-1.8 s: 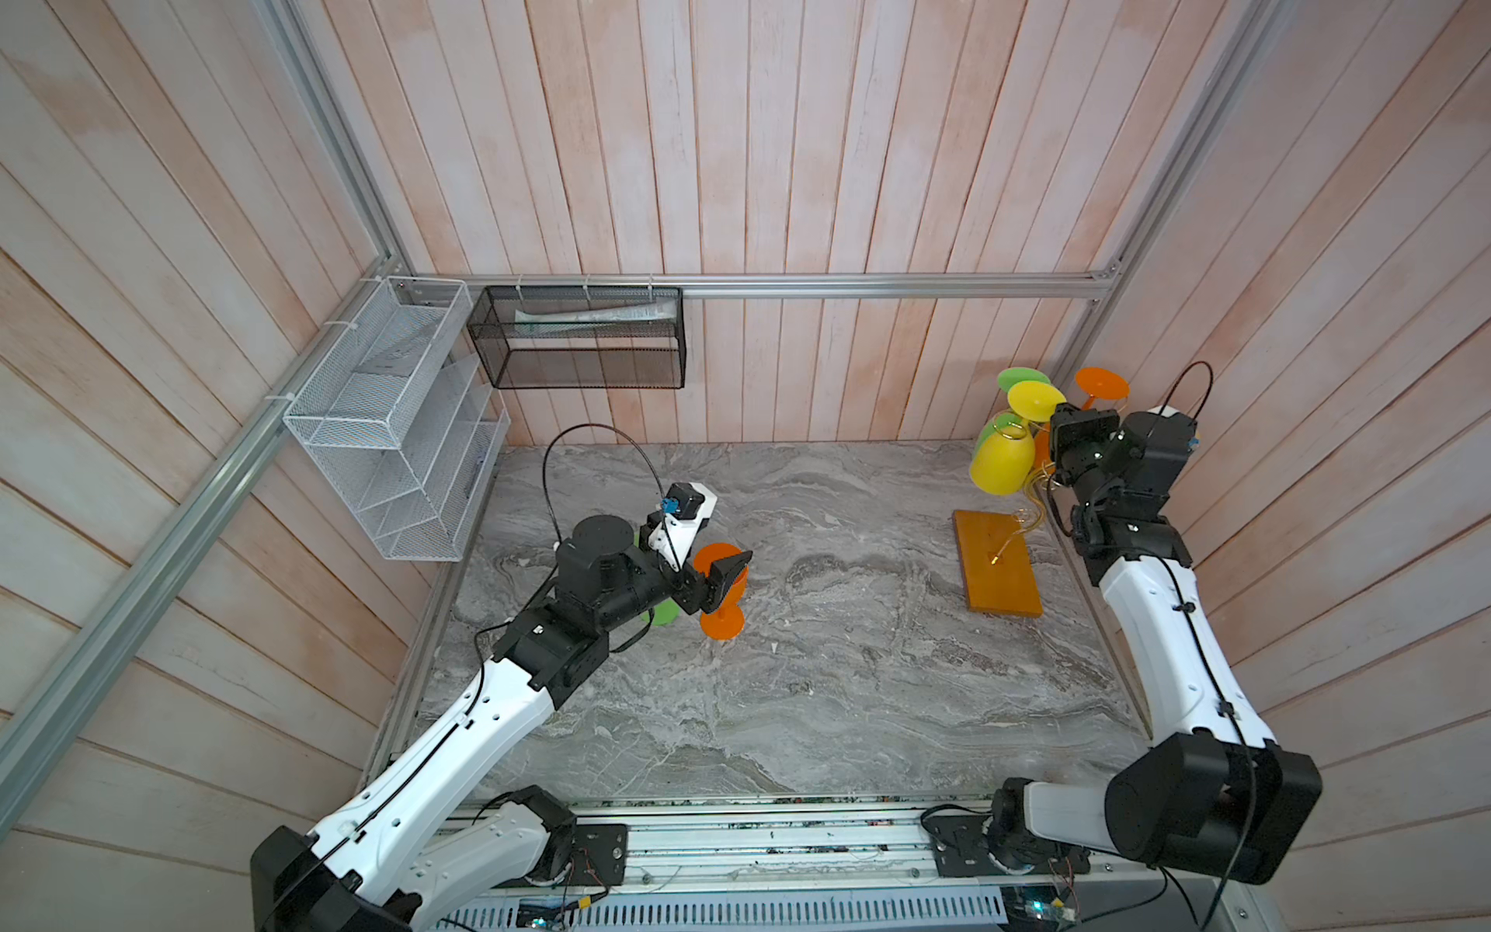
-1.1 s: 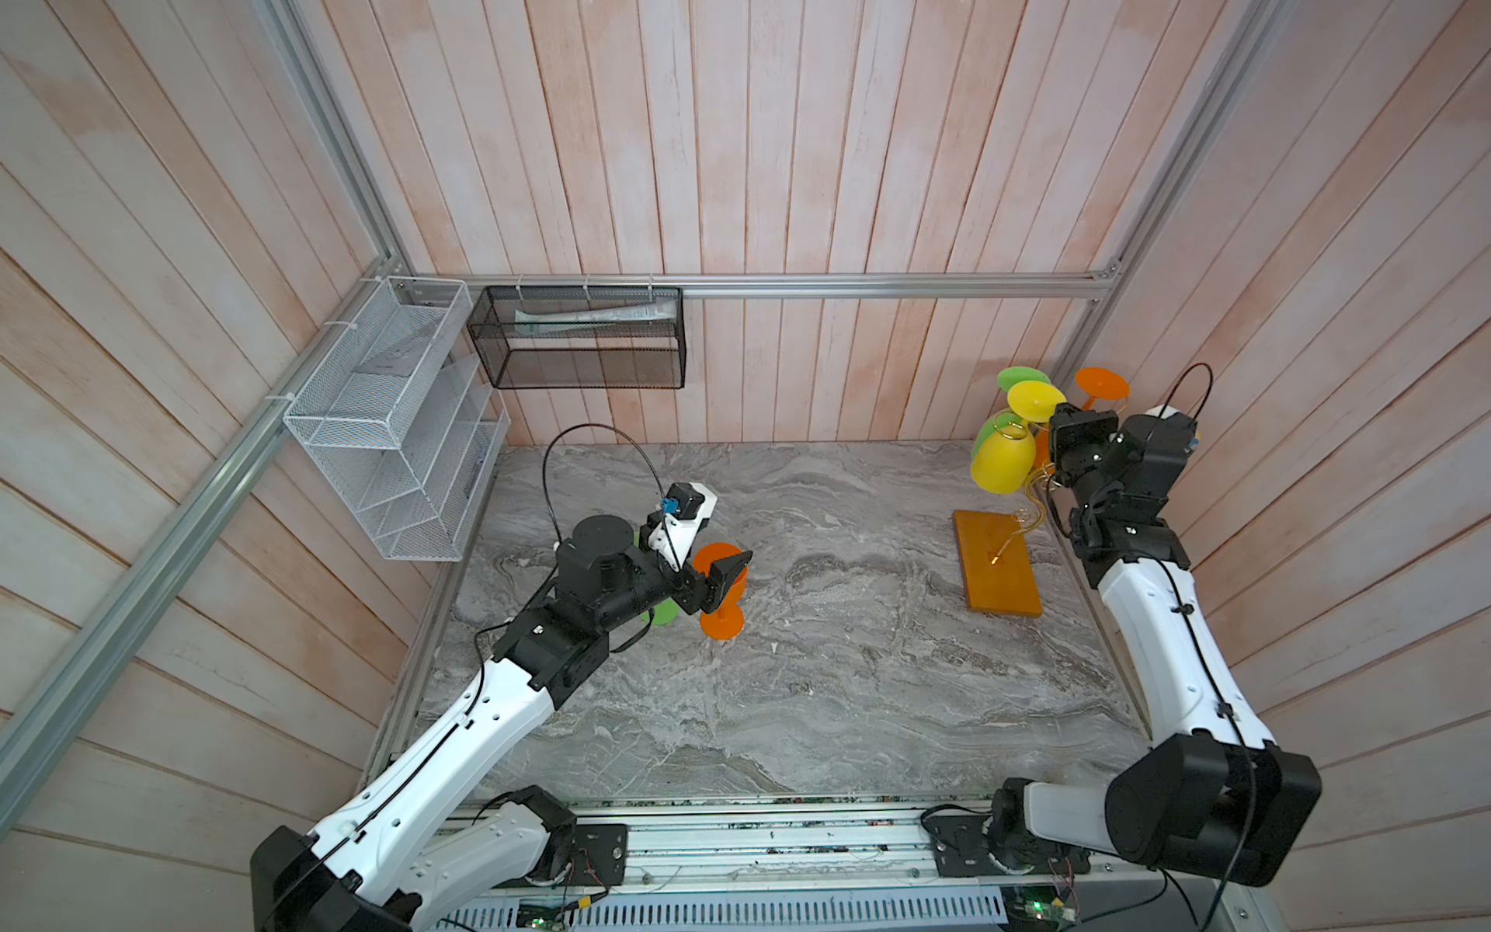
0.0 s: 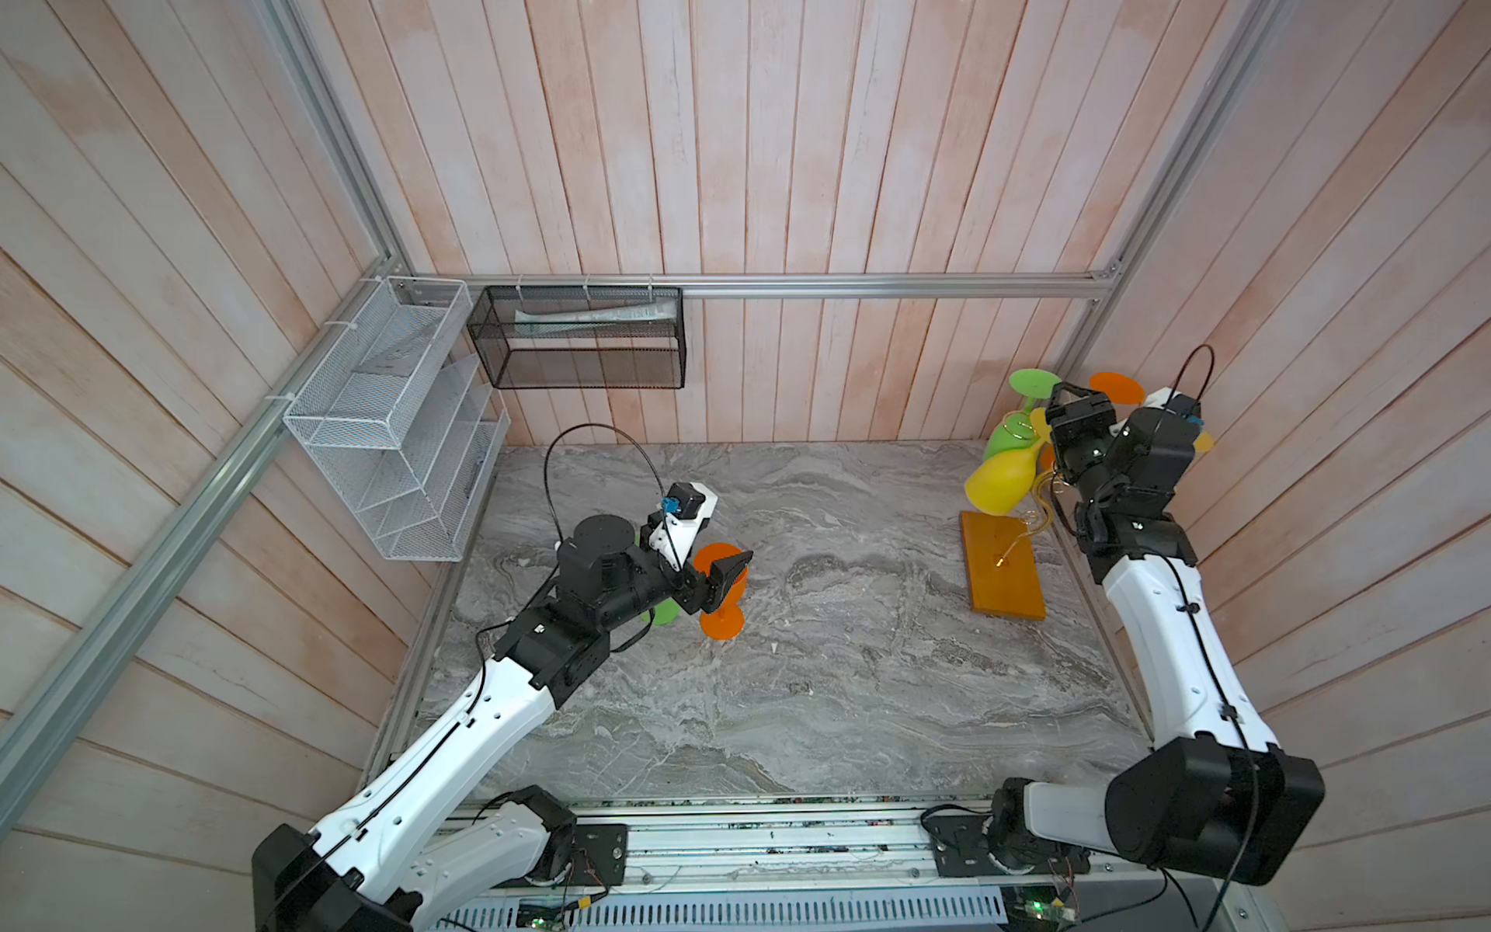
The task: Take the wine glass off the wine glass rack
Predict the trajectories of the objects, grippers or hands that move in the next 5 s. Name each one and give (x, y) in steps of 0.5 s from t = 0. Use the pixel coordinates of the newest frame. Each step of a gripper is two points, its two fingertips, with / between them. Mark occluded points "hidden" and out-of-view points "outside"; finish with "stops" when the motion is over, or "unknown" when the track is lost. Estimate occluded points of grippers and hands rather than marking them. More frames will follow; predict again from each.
bright yellow wine glass: (1011, 471) (1011, 482) (1044, 524) (1044, 524) (1044, 524) (1044, 524) (1044, 524) (1045, 524) (1046, 521) (1030, 516) (984, 506)
gold wire rack with wooden base: (1025, 529) (1032, 541) (1032, 545) (1032, 545) (1032, 545) (1032, 545) (1032, 545) (1033, 545) (1032, 544) (1020, 539) (985, 532)
green wine glass: (1013, 426) (1011, 436) (1013, 447) (1016, 450) (1018, 452) (1018, 452) (1018, 452) (1019, 451) (1021, 450) (1004, 446) (957, 438)
orange wine glass: (1076, 433) (1072, 440) (1072, 450) (1073, 451) (1074, 452) (1074, 452) (1074, 452) (1075, 452) (1076, 451) (1062, 446) (1016, 436)
amber yellow wine glass: (1149, 475) (1149, 478) (1156, 489) (1145, 497) (1139, 501) (1139, 501) (1139, 501) (1140, 501) (1140, 500) (1124, 495) (1080, 480)
robot's right gripper: (1061, 385)/(1067, 416) (1038, 386)/(1056, 415) (1025, 385)/(1048, 410) (1042, 361)/(1073, 383) (1129, 384)/(1184, 422) (1099, 435)/(1143, 466) (1089, 453)/(1122, 476) (1086, 448)/(1119, 467) (1091, 444)/(1114, 455) (1074, 438)/(1087, 443) (1010, 422)/(1023, 426)

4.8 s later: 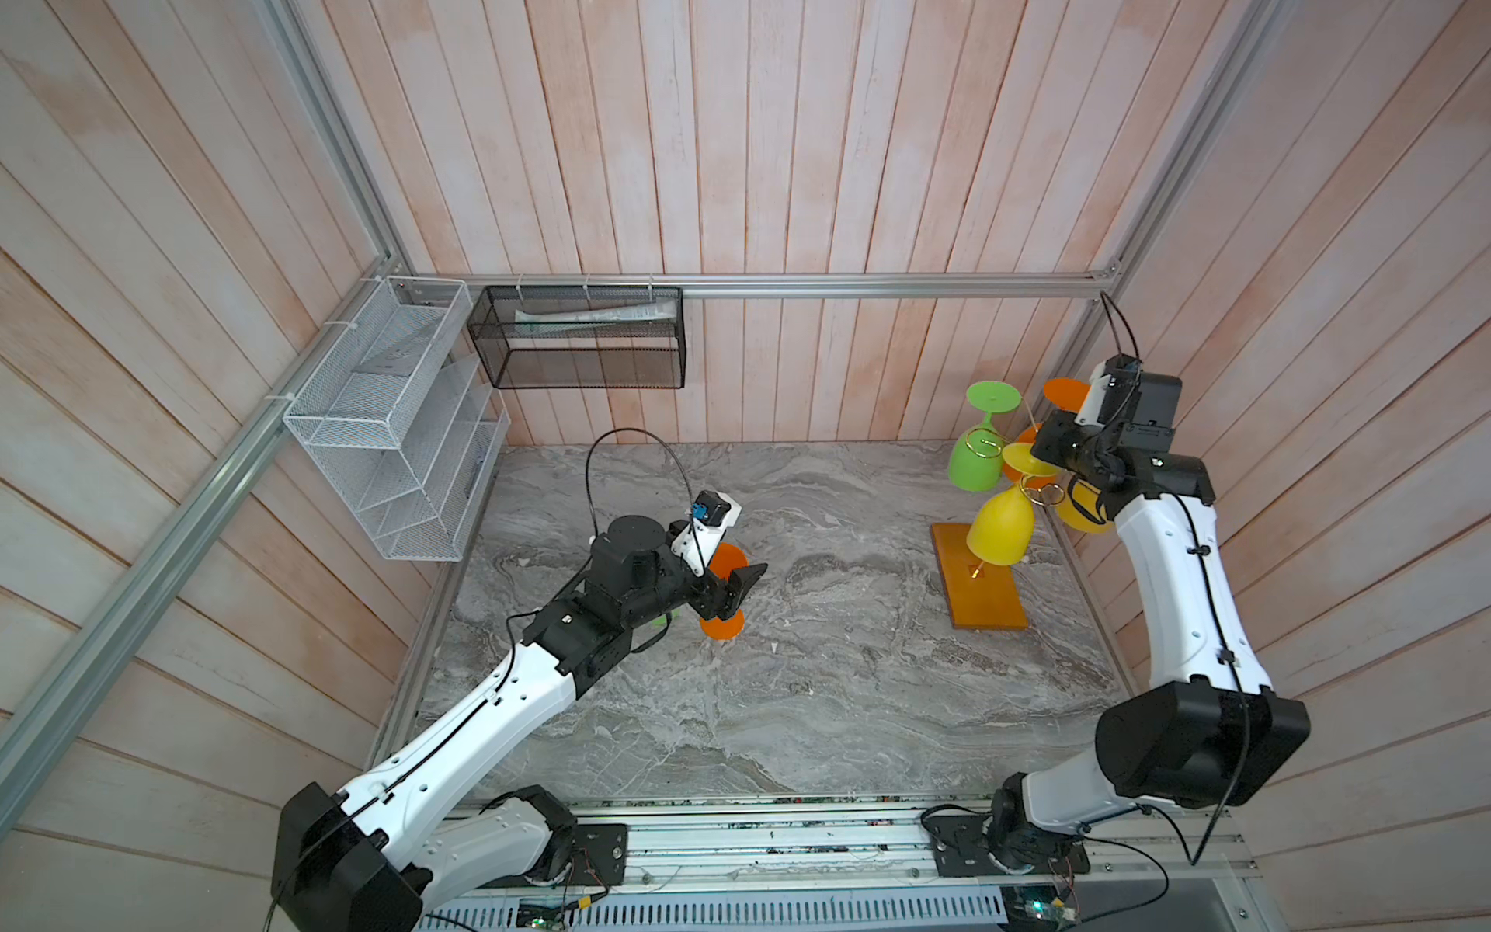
bright yellow wine glass: (1009, 510) (948, 499) (900, 492) (901, 503) (901, 506) (899, 504) (899, 503) (899, 503) (890, 500) (878, 496) (869, 504)
gold wire rack with wooden base: (999, 534) (963, 528) (931, 526) (917, 533) (911, 536) (911, 536) (911, 536) (911, 536) (905, 535) (897, 534) (890, 537)
green wine glass: (978, 440) (925, 435) (889, 433) (918, 445) (927, 446) (923, 439) (923, 438) (923, 438) (921, 438) (918, 438) (903, 442)
orange wine glass: (1037, 440) (985, 429) (950, 426) (984, 461) (996, 471) (995, 465) (995, 464) (995, 464) (993, 467) (990, 471) (977, 472)
amber yellow wine glass: (1102, 487) (1046, 470) (1004, 467) (1012, 516) (1014, 531) (1012, 523) (1013, 523) (1012, 521) (990, 522) (965, 522) (957, 522)
robot's left gripper: (726, 533)/(765, 568) (726, 534)/(765, 568) (726, 534)/(765, 568) (728, 527)/(769, 558) (748, 483)/(794, 492) (802, 465)/(836, 452) (844, 465)/(871, 447) (860, 454)/(884, 436) stops
robot's right gripper: (1044, 430)/(1057, 434) (956, 417)/(969, 420) (933, 409)/(944, 411) (937, 422)/(950, 424) (941, 425)/(962, 428) (947, 411)/(981, 414) (972, 409)/(1008, 413) (949, 424)/(973, 425) (942, 439)/(951, 439) (929, 440)/(932, 439) (921, 442)/(923, 441)

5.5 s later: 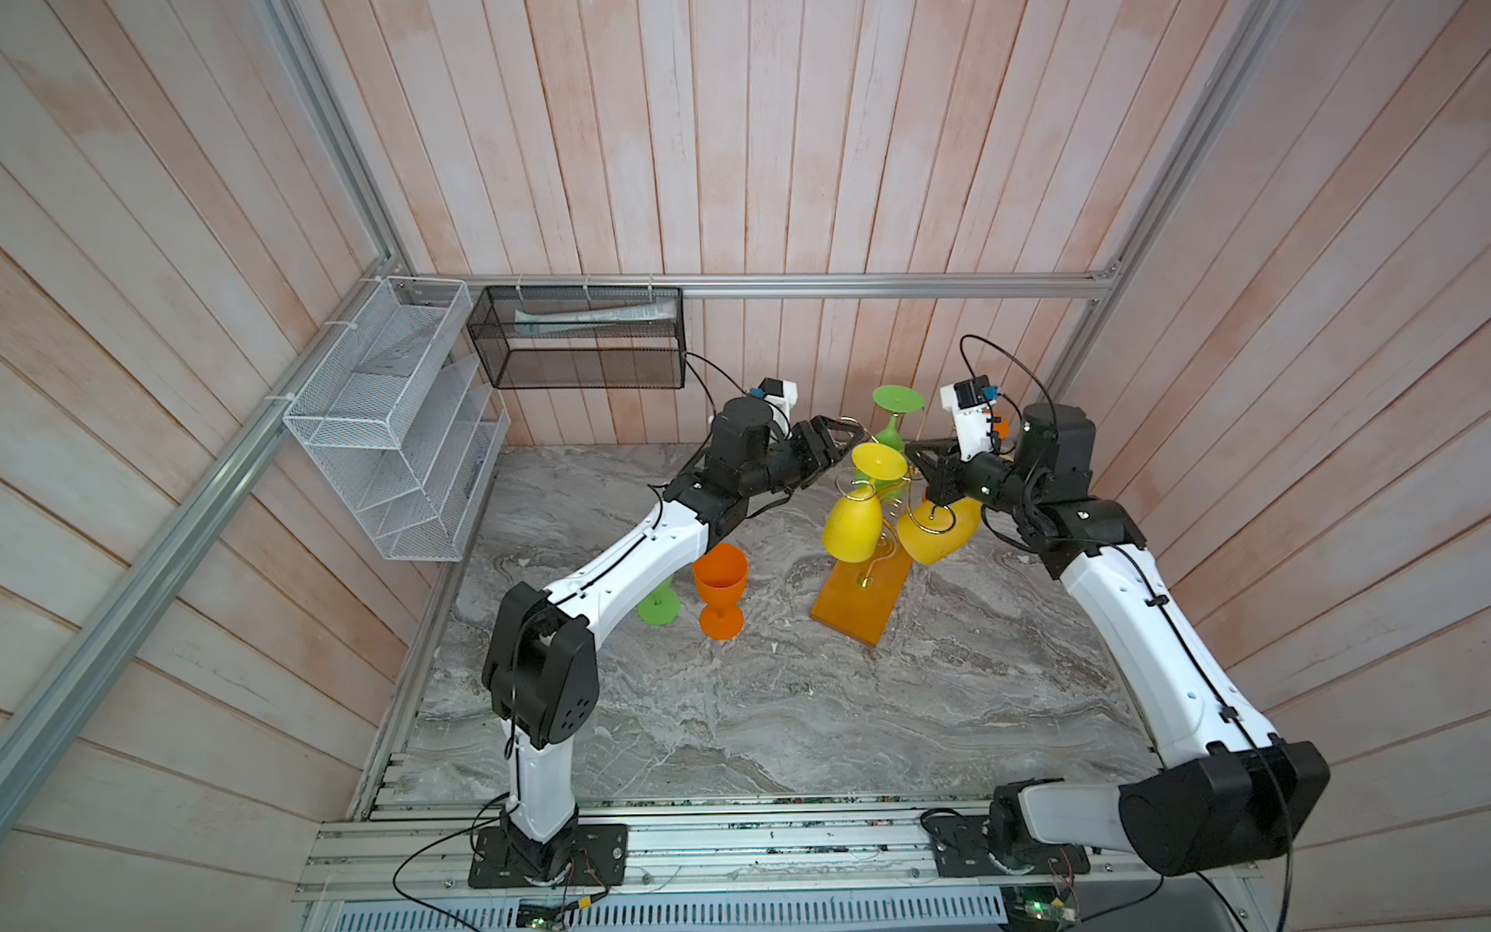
bright yellow wine glass: (860, 510) (860, 510) (861, 510) (856, 505) (854, 503) (856, 501) (855, 492) (853, 482) (850, 468) (836, 458) (801, 452)
robot's left gripper: (840, 449)/(862, 431) (846, 456)/(864, 442) (851, 452)/(863, 443) (855, 449)/(866, 443) (860, 450)/(872, 444) (870, 450)/(880, 446) (870, 451)/(875, 449) (872, 444)/(874, 443) (865, 431)/(867, 430) (851, 421)/(852, 421) (803, 412)/(804, 411)

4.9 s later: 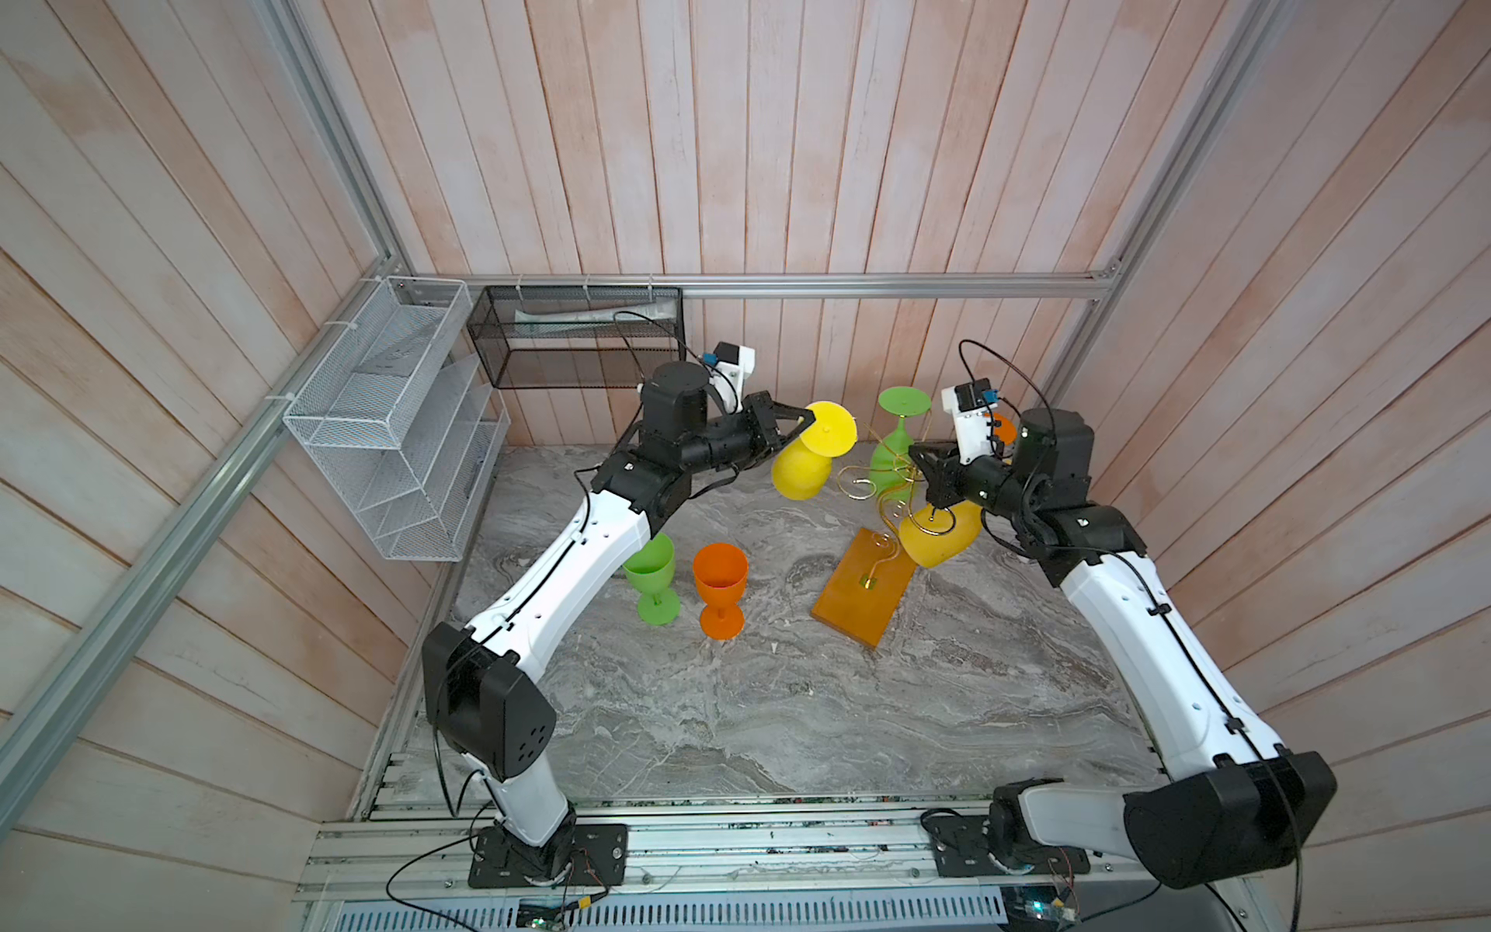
bright yellow wine glass: (811, 454) (736, 436) (706, 452) (694, 461) (671, 417) (678, 398) (683, 398) (687, 398) (692, 398) (706, 398) (719, 401)
amber yellow wine glass: (951, 522) (951, 522) (1004, 520) (990, 524) (978, 527) stops
robot's left gripper: (812, 417)/(813, 416) (728, 406)/(729, 405) (703, 433)/(704, 433) (697, 451)/(698, 451) (701, 456)/(703, 458) (727, 467)/(729, 469) (735, 460)/(736, 461) (744, 471)/(745, 472) (745, 470)/(746, 471) (736, 458)/(756, 486) (700, 448)/(743, 494)
robot's right gripper: (910, 450)/(913, 449) (908, 449)/(922, 445) (915, 434)/(944, 428) (904, 425)/(933, 421) (851, 404)/(875, 413) (796, 410)/(808, 427) (758, 435)/(770, 451) (752, 438)/(764, 455) (740, 452)/(743, 456) (743, 449)/(743, 450) (774, 435)/(775, 435)

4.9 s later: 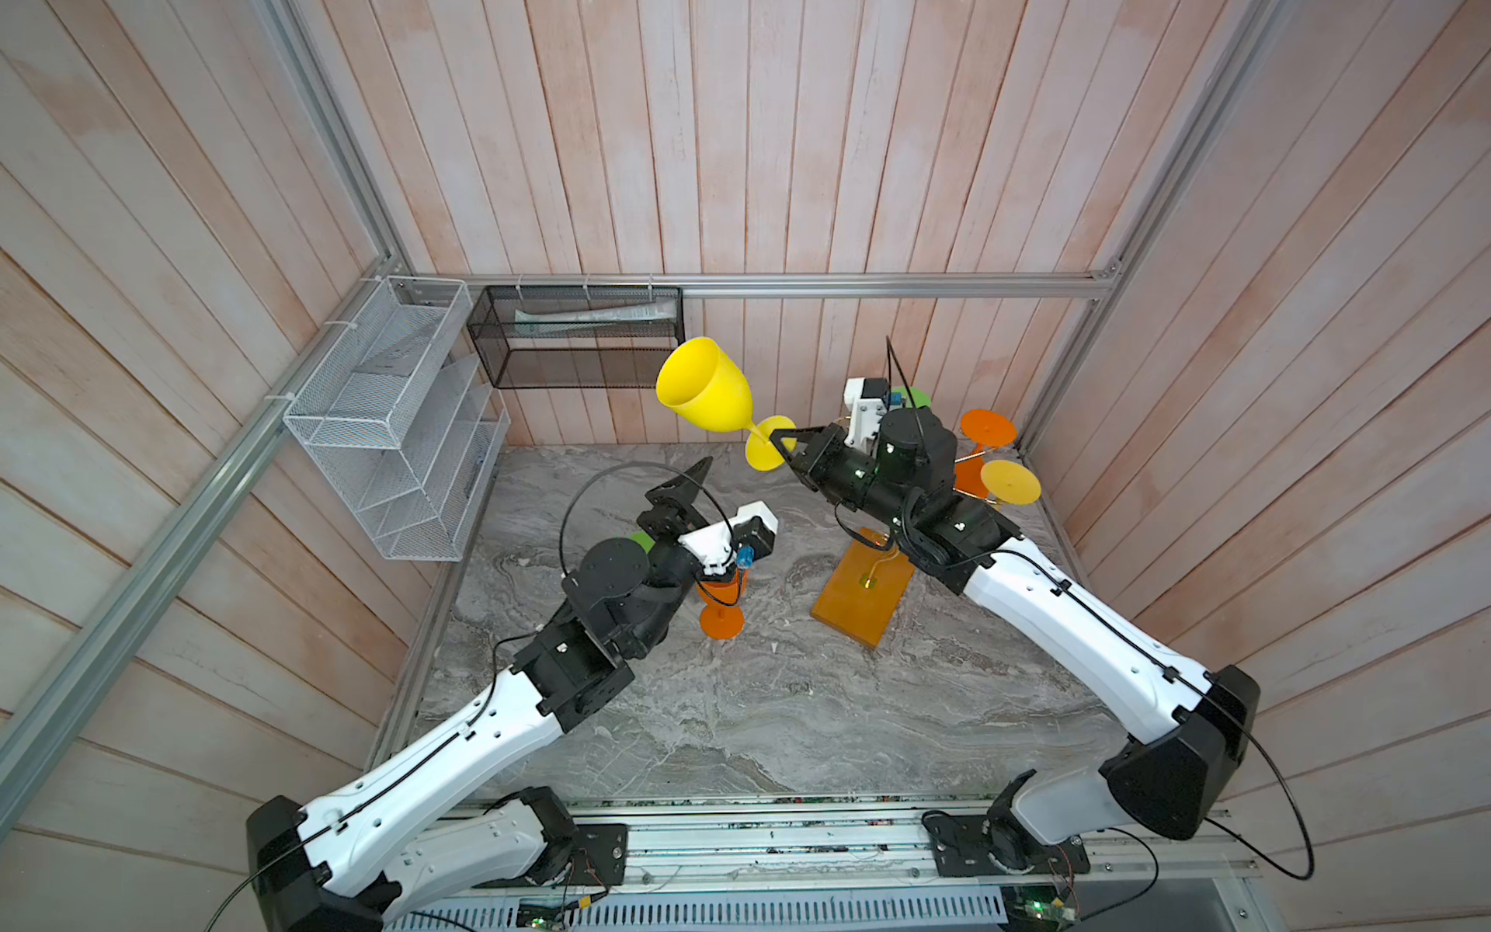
bright yellow wine glass: (718, 398) (722, 412) (727, 417) (729, 417) (685, 405) (652, 424) (638, 475) (645, 499) stops
robot's left gripper: (711, 461)/(749, 506) (667, 418)/(707, 457) (695, 417)/(718, 439) (716, 421)/(718, 422) (681, 399)/(682, 400) (668, 417)/(669, 417) (656, 455)/(658, 455) (662, 476)/(663, 476) (654, 478)/(671, 480) (637, 453)/(681, 459) (741, 458)/(791, 481)
robot's right gripper: (773, 435)/(773, 436) (775, 439)/(775, 439) (780, 437)/(781, 438) (783, 435)/(784, 436) (771, 429)/(794, 437) (791, 418)/(823, 423) (799, 424)/(836, 421) (810, 423)/(847, 420) (808, 426)/(847, 423) (872, 380)/(915, 385) (1036, 387)/(1076, 408)

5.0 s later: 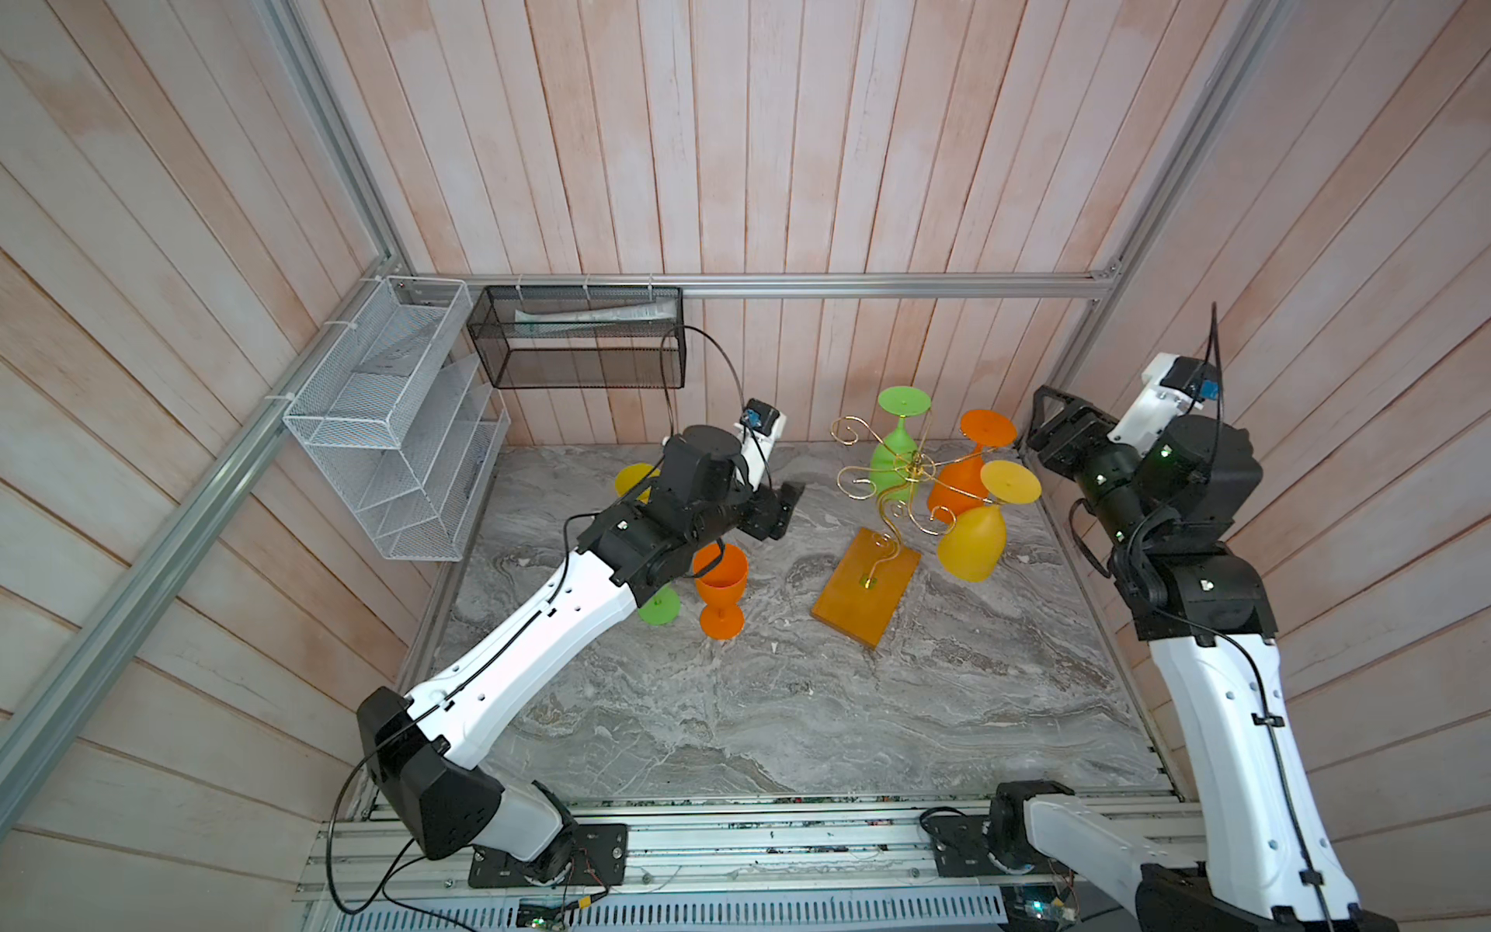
green wine glass: (895, 450) (895, 450) (895, 447) (900, 444) (914, 441) stops
amber yellow wine glass: (978, 527) (978, 527) (974, 529) (956, 531) (949, 528) (948, 524) (950, 522) (953, 516) (957, 511) (951, 509) (940, 508)
robot's left gripper: (751, 463)/(801, 488) (840, 481)/(881, 516) (837, 448)/(876, 481) (829, 434)/(868, 465) (835, 415)/(874, 445) (842, 410)/(881, 437) (838, 406)/(877, 434) stops
robot's right gripper: (1039, 390)/(1079, 412) (1016, 413)/(1051, 432) (1015, 419)/(1051, 437) (1024, 437)/(1055, 457) (1020, 465)/(1029, 486) (1007, 477)/(1010, 494) (1005, 487)/(1009, 503) (995, 487)/(996, 494) (995, 475)/(995, 476) (993, 467)/(993, 468) (961, 467)/(961, 468)

